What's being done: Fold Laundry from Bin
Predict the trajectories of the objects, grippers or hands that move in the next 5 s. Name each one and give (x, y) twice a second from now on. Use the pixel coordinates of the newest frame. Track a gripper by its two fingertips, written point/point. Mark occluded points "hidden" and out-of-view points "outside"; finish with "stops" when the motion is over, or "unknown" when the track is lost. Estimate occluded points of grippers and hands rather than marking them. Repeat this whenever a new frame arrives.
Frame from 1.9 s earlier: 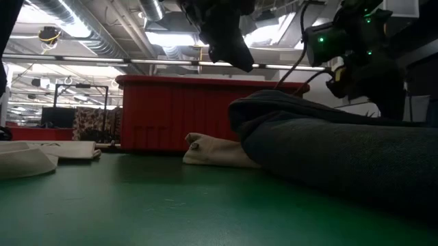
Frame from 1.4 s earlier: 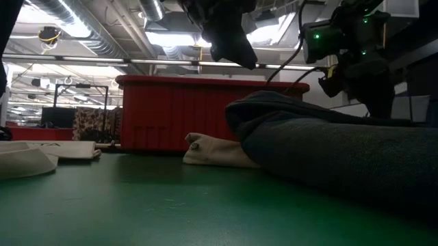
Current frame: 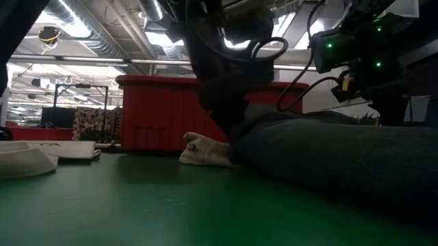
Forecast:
dark blue jeans: (348, 157) (348, 157) (349, 157) (351, 157) (352, 157) (352, 158) (352, 158) (352, 159) (352, 159) (350, 163) (340, 170)
beige folded garment: (287, 154) (290, 154) (292, 154) (294, 154) (296, 154) (297, 154) (297, 154) (297, 154) (297, 154) (295, 154) (284, 154)
left gripper: (237, 144)/(243, 141) (240, 132)/(245, 129) (242, 119)/(246, 117) (256, 105)/(261, 103) (274, 87)/(279, 85) (264, 100)/(269, 98) (254, 113)/(259, 111) (248, 113)/(254, 110) (264, 109)/(269, 106) (267, 129)/(273, 126) (250, 150)/(255, 147)
right gripper: (391, 138)/(398, 137) (395, 137)/(402, 136) (399, 136)/(406, 135) (380, 122)/(387, 121) (357, 104)/(363, 103) (363, 109)/(368, 107) (368, 113)/(373, 112) (368, 112)/(373, 111) (396, 126)/(404, 125) (421, 140)/(430, 139) outside

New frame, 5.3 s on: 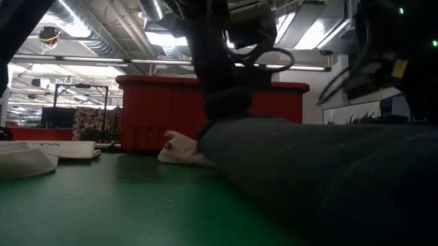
dark blue jeans: (332, 174) (331, 174) (331, 174) (331, 174) (331, 174) (331, 174) (333, 174) (331, 176) (298, 178) (249, 169) (240, 145)
left gripper: (236, 149)/(242, 147) (235, 95)/(240, 93) (244, 79)/(249, 77) (247, 76)/(253, 72) (250, 72)/(256, 69) (251, 70)/(257, 67) (251, 70)/(257, 66) (252, 60)/(258, 56) (228, 33)/(249, 31) (165, 31)/(199, 32) (105, 79)/(116, 79)

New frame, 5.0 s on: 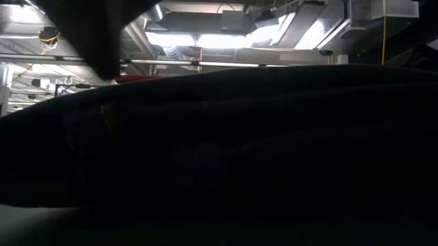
dark blue jeans: (240, 145) (251, 149) (262, 152) (274, 156) (267, 161) (280, 109) (293, 79) (305, 81) (318, 82) (325, 105) (328, 121)
beige folded garment: hidden hidden hidden hidden hidden hidden (293, 166) (299, 166) (305, 165) (307, 164) (308, 163)
left gripper: (105, 79)/(116, 79) (107, 117)/(122, 113) (110, 154)/(128, 147) (113, 191)/(133, 181) (106, 184)/(127, 174) outside outside outside outside outside (250, 101)/(256, 98)

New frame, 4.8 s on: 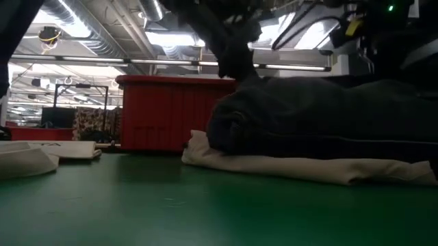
dark blue jeans: (328, 120) (328, 124) (328, 126) (328, 126) (331, 127) (335, 129) (336, 130) (335, 130) (336, 132) (338, 135) (339, 138)
beige folded garment: (308, 163) (308, 163) (308, 163) (308, 163) (309, 163) (311, 163) (312, 163) (311, 163) (305, 162) (297, 162) (289, 162)
left gripper: (250, 96)/(256, 93) (250, 108)/(256, 105) (250, 109)/(257, 107) (257, 87)/(262, 84) (253, 98)/(258, 95) (243, 125)/(249, 123) (239, 110)/(245, 107) (239, 68)/(244, 65) (231, 84)/(237, 81) (222, 115)/(228, 112) (213, 146)/(218, 142)
right gripper: (383, 97)/(391, 96) (378, 111)/(387, 110) (376, 112)/(384, 111) (373, 100)/(381, 99) (388, 120)/(396, 119) (402, 143)/(410, 143) (370, 124)/(378, 123) (315, 86)/(320, 84) (293, 94)/(299, 92) (280, 113)/(286, 113) (267, 133)/(274, 133)

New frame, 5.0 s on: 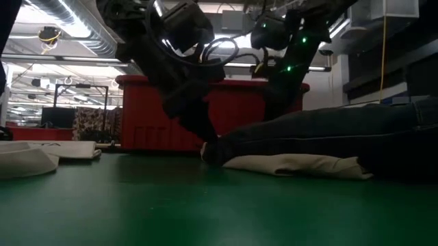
left gripper: (213, 146)/(218, 142) (226, 131)/(232, 127) (239, 116)/(245, 113) (248, 109)/(256, 105) (240, 129)/(259, 122) (230, 150)/(261, 134) (230, 157)/(257, 141) (232, 157)/(254, 145) (233, 156)/(252, 146) (233, 156)/(249, 148) (232, 151)/(246, 143)
right gripper: (267, 133)/(274, 133) (298, 106)/(309, 105) (329, 78)/(345, 77) (359, 57)/(380, 54) (388, 62)/(414, 54) (386, 87)/(419, 87) (366, 95)/(417, 102) (328, 109)/(365, 118) (297, 133)/(319, 140) (299, 143)/(315, 149) (312, 146)/(323, 151)

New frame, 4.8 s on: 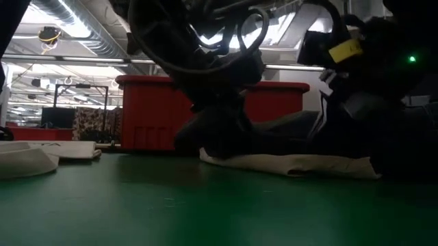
dark blue jeans: (334, 138) (328, 135) (310, 133) (292, 130) (274, 127) (272, 126) (274, 126) stops
beige folded garment: (291, 162) (289, 161) (280, 160) (272, 160) (264, 159) (264, 160) (267, 161) (277, 161) stops
left gripper: (232, 156)/(247, 148) (231, 143)/(245, 135) (215, 138)/(229, 130) (199, 133)/(213, 124) (183, 128)/(196, 119) (181, 128)/(194, 119) (179, 128)/(199, 119) (195, 57)/(205, 55) (202, 50)/(211, 47) (209, 43)/(217, 39) (217, 49)/(223, 46)
right gripper: (307, 144)/(318, 150) (320, 148)/(330, 153) (341, 148)/(352, 152) (361, 147)/(374, 150) (382, 147)/(396, 149) (383, 147)/(397, 149) (381, 146)/(400, 148) (392, 123)/(431, 130) (373, 124)/(406, 129) (353, 125)/(382, 128) (352, 131)/(381, 132)

